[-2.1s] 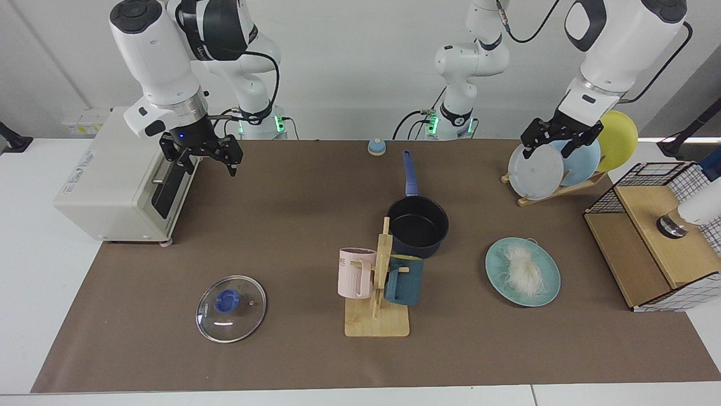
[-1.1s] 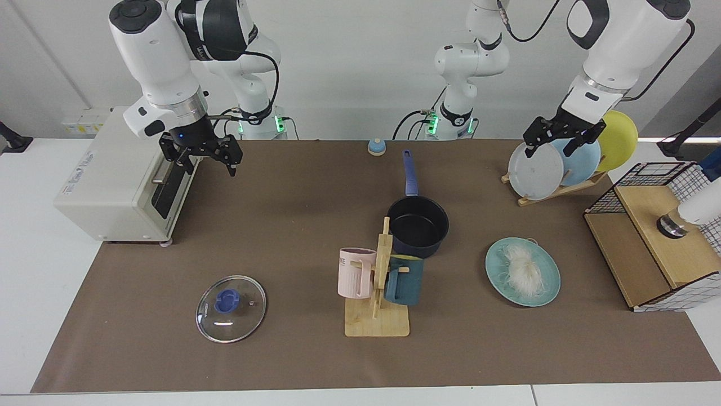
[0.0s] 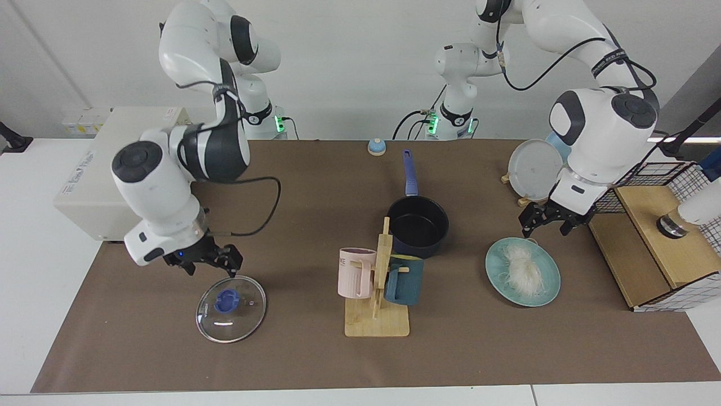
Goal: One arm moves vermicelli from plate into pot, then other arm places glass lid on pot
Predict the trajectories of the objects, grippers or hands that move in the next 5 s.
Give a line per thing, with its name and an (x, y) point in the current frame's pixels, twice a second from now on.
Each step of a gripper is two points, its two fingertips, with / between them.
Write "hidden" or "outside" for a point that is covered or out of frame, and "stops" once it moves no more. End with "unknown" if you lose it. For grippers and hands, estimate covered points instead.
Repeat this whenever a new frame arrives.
glass lid with blue knob: (231, 309) (231, 309) (231, 309) (231, 309) (229, 308) (226, 304) (229, 265) (253, 209) (338, 190) (337, 196) (335, 197)
white vermicelli bundle: (523, 271) (523, 271) (523, 271) (523, 271) (523, 272) (526, 271) (533, 254) (539, 226) (530, 195) (528, 186) (526, 186)
robot's left gripper: (526, 235)/(561, 233) (517, 267)/(550, 265) (509, 277)/(540, 274) (504, 278)/(533, 275) (508, 278)/(523, 277) (509, 278)/(519, 277) (521, 259)/(533, 258) (523, 222)/(535, 221) (512, 190)/(524, 189) stops
robot's right gripper: (196, 275)/(234, 277) (212, 312)/(248, 313) (213, 310)/(248, 312) (213, 306)/(248, 308) (211, 307)/(237, 307) (214, 307)/(236, 306) (196, 257)/(221, 257) (244, 199)/(266, 200) (331, 180)/(353, 182) (326, 187)/(348, 190) (324, 187)/(346, 191)

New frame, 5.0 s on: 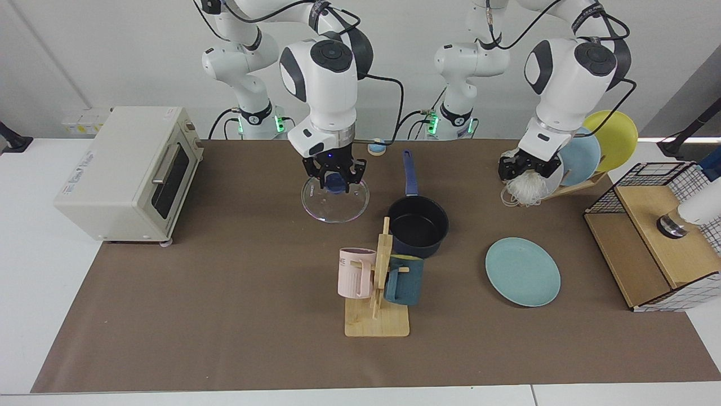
glass lid with blue knob: (335, 197) (328, 200) (323, 198) (323, 198) (325, 198) (343, 196) (395, 203) (411, 212) (416, 219) stops
white vermicelli bundle: (526, 186) (452, 202) (422, 227) (416, 227) stops
robot's left gripper: (508, 187)/(520, 186) (439, 202)/(451, 201) (411, 225)/(422, 223) (405, 224)/(417, 222) (415, 214)/(446, 209) (494, 196)/(531, 194) (530, 178)/(569, 176) (527, 175)/(564, 172) stops
robot's right gripper: (324, 187)/(346, 191) (317, 189)/(339, 193) (312, 189)/(335, 192) (312, 189)/(334, 192) (313, 188)/(335, 192) (327, 184)/(350, 186) (394, 197)/(415, 200) (404, 203)/(425, 206) (408, 209)/(428, 211) stops

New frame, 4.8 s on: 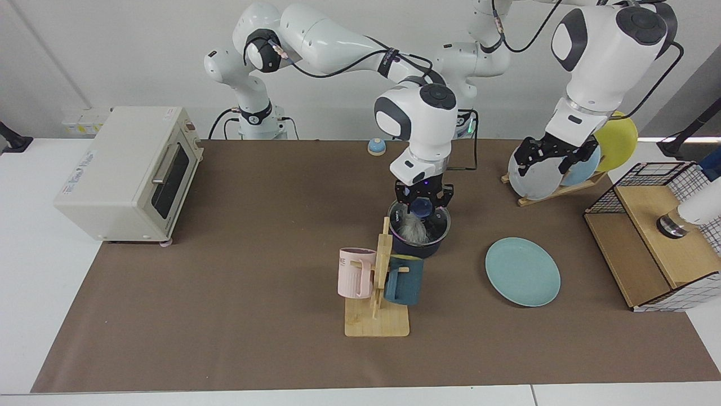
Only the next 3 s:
robot's right gripper: (410, 212)/(431, 214) (410, 212)/(431, 214) (407, 211)/(433, 214) (401, 205)/(435, 209) (290, 185)/(326, 190) (207, 194)/(244, 199) (198, 174)/(234, 176)

